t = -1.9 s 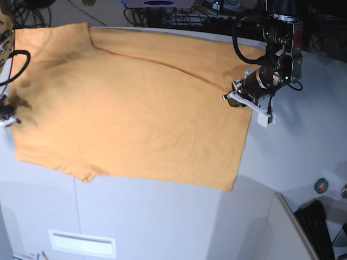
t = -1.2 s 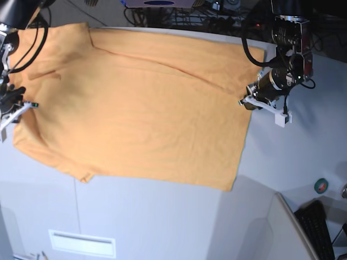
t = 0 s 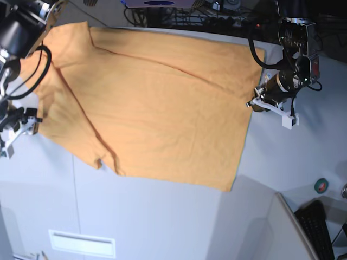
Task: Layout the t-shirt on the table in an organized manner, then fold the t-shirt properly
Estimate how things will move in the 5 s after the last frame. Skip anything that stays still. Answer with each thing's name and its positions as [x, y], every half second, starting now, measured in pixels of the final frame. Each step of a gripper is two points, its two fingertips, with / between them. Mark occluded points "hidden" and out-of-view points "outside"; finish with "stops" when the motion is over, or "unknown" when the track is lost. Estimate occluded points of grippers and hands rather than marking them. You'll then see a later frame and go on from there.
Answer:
orange t-shirt: [142, 105] [142, 105] [142, 105] [140, 105] [137, 106] [137, 106] [137, 106] [137, 105] [136, 103] [136, 97] [136, 97]
robot's left gripper: [255, 108]/[255, 108] [266, 109]/[266, 109] [266, 108]/[266, 108] [265, 111]/[265, 111] [250, 148]/[250, 148] [265, 163]/[242, 172] [244, 157]/[229, 161] [230, 153]/[230, 153] [239, 144]/[239, 144] [241, 109]/[235, 110] [255, 137]/[230, 142]
robot's right gripper: [35, 133]/[20, 131] [38, 134]/[26, 128] [43, 135]/[37, 132] [37, 140]/[37, 140] [16, 160]/[16, 160] [15, 162]/[15, 162] [15, 160]/[15, 160] [16, 160]/[15, 160] stops

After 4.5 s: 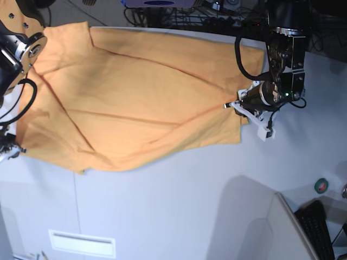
orange t-shirt: [136, 97] [136, 97] [136, 97] [136, 97] [134, 100] [133, 103] [132, 106] [132, 110] [132, 108] [132, 98] [130, 89]
robot's left gripper: [241, 109]/[235, 110] [255, 137]/[230, 142] [255, 141]/[231, 148] [243, 144]/[228, 147] [234, 141]/[232, 142] [232, 146]/[231, 146] [233, 188]/[232, 188] [235, 203]/[234, 203] [222, 192]/[221, 192] [233, 152]/[232, 152] [238, 129]/[238, 129]
robot's right gripper: [16, 158]/[16, 157] [16, 158]/[15, 158] [15, 158]/[15, 158] [15, 158]/[15, 158] [15, 158]/[15, 158] [15, 161]/[15, 161] [22, 188]/[22, 188] [27, 197]/[27, 197] [27, 181]/[27, 181] [15, 150]/[14, 150] [4, 120]/[4, 120]

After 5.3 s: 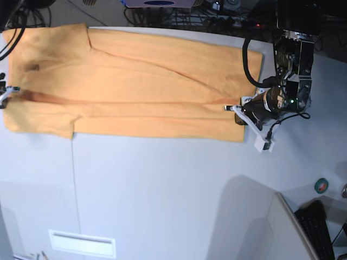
orange t-shirt: [129, 83] [130, 81] [128, 79] [126, 75] [126, 75] [126, 75] [125, 84] [136, 104] [138, 109] stops
robot's left gripper: [239, 119]/[238, 119] [246, 128]/[245, 128] [244, 102]/[244, 102] [245, 92]/[244, 92] [251, 92]/[239, 91] [232, 105]/[232, 105] [225, 96]/[225, 96] [238, 124]/[238, 124] [255, 134]/[255, 134] [272, 110]/[253, 116] [258, 112]/[245, 116]
robot's right gripper: [3, 110]/[3, 110] [6, 93]/[6, 93] [7, 76]/[7, 76] [4, 68]/[4, 68] [11, 62]/[2, 63] [11, 84]/[9, 84] [23, 75]/[23, 75] [30, 111]/[29, 111] [15, 121]/[15, 121] [19, 120]/[19, 120] [18, 120]/[18, 120]

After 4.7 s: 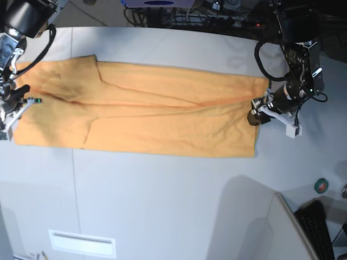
orange t-shirt: [138, 109] [139, 109] [141, 110] [125, 109] [117, 108] [115, 108] stops
robot's left gripper: [269, 113]/[252, 119] [253, 113]/[252, 113] [267, 128]/[265, 129] [194, 116]/[192, 116] [159, 120]/[157, 120] [153, 121]/[151, 121] [144, 113]/[142, 112] [144, 118]/[142, 117] [144, 120]/[142, 119] [150, 119]/[136, 115] [125, 126]/[115, 122]

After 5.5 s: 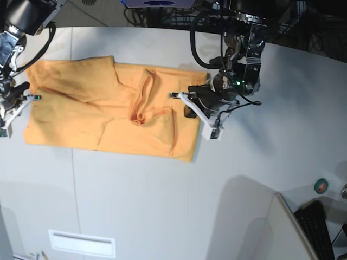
robot's left gripper: [186, 113]/[186, 113] [129, 88]/[129, 88] [175, 107]/[175, 107] [171, 120]/[171, 120] [120, 146]/[120, 146] [158, 126]/[158, 126] [259, 118]/[258, 118] [229, 115]/[229, 115] [202, 118]/[202, 118] [184, 121]/[184, 121] [177, 133]/[177, 133]
robot's right gripper: [17, 117]/[17, 117] [17, 116]/[17, 116] [17, 117]/[16, 117] [17, 118]/[17, 118] [16, 118]/[16, 118] [19, 118]/[19, 118] [35, 121]/[23, 114] [40, 109]/[30, 101] [50, 111]/[40, 104] [43, 109]/[42, 109] [28, 126]/[27, 126]

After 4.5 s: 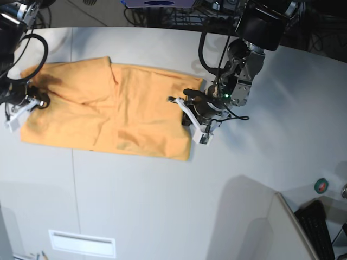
orange t-shirt: [110, 108] [109, 111] [108, 115] [123, 115] [124, 115] stops
robot's left gripper: [184, 121]/[184, 121] [179, 132]/[179, 132] [170, 135]/[170, 135] [160, 126]/[160, 126] [161, 126]/[161, 126] [161, 126]/[161, 126] [166, 128]/[166, 128] [239, 103]/[239, 103] [259, 106]/[259, 106] [260, 103]/[260, 103] [260, 103]/[260, 103]
robot's right gripper: [45, 109]/[44, 108] [25, 125]/[24, 125] [63, 139]/[61, 140] [115, 141]/[113, 142] [133, 139]/[131, 140] [137, 134]/[135, 135] [144, 134]/[142, 135] [144, 132]/[142, 132] [175, 127]/[155, 133] [95, 141]/[94, 141] [143, 103]/[143, 103]

